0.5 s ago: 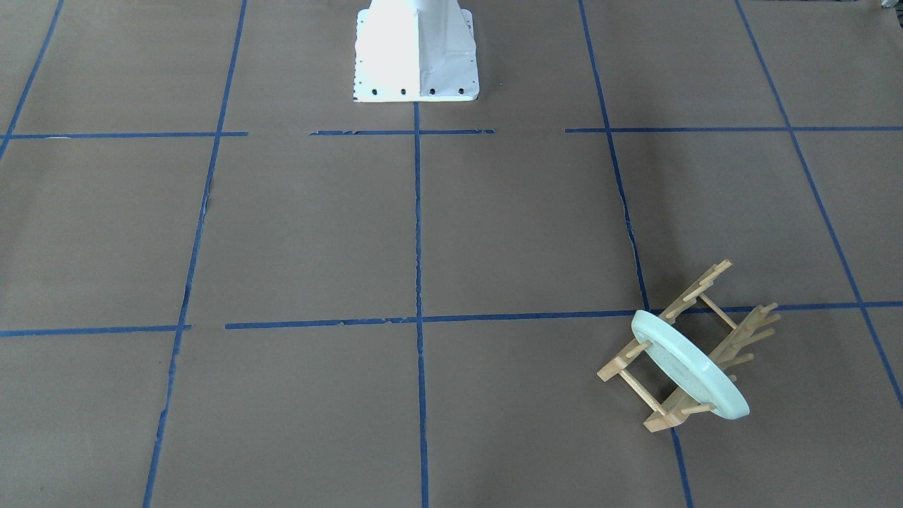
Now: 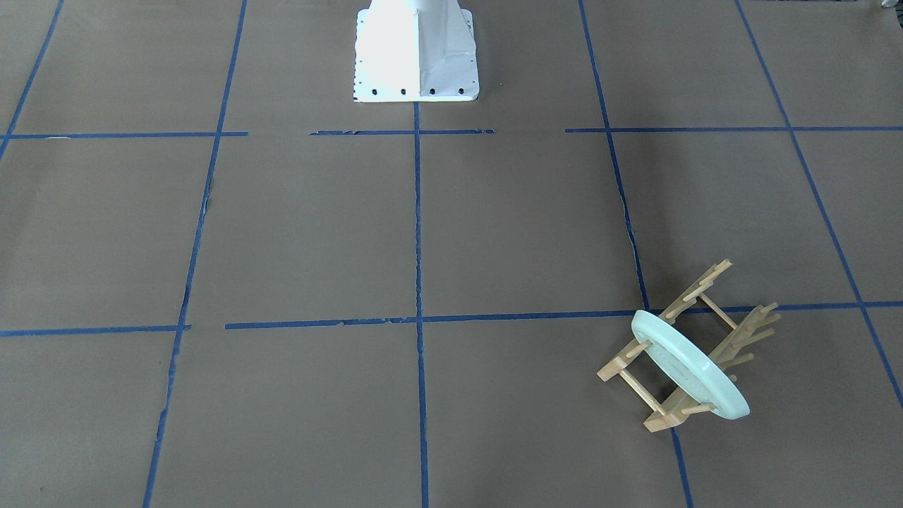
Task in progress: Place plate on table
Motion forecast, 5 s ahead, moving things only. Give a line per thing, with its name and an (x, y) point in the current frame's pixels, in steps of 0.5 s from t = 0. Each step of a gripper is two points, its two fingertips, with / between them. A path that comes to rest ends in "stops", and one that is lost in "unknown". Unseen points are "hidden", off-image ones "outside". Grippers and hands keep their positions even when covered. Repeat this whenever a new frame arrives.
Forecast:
light green plate: (689, 365) (689, 365) (689, 365) (689, 365) (689, 365) (689, 365) (689, 365) (689, 365) (689, 365) (699, 354) (717, 333)
robot's left gripper: outside outside outside outside outside (855, 315)/(842, 310) (759, 351)/(757, 361) (719, 364)/(717, 377) (712, 367)/(710, 379) (707, 373)/(706, 377) (710, 364)/(709, 364)

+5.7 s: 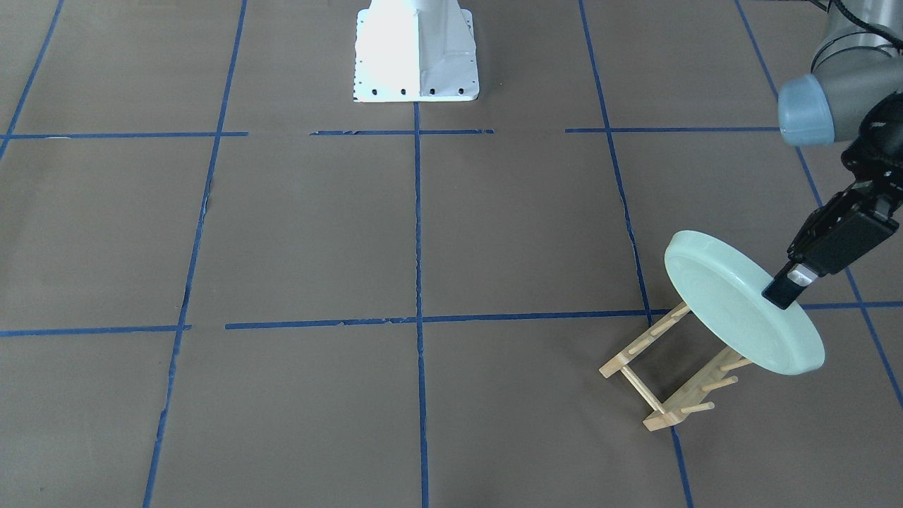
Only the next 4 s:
light green plate: (744, 302) (628, 256) (549, 222) (535, 210) (522, 197) stops
robot's left gripper: (773, 303)/(773, 303) (653, 267)/(653, 268) (515, 239)/(515, 240) (495, 225)/(494, 226) (529, 216)/(509, 238) (629, 219)/(579, 244) outside/(841, 237) outside outside

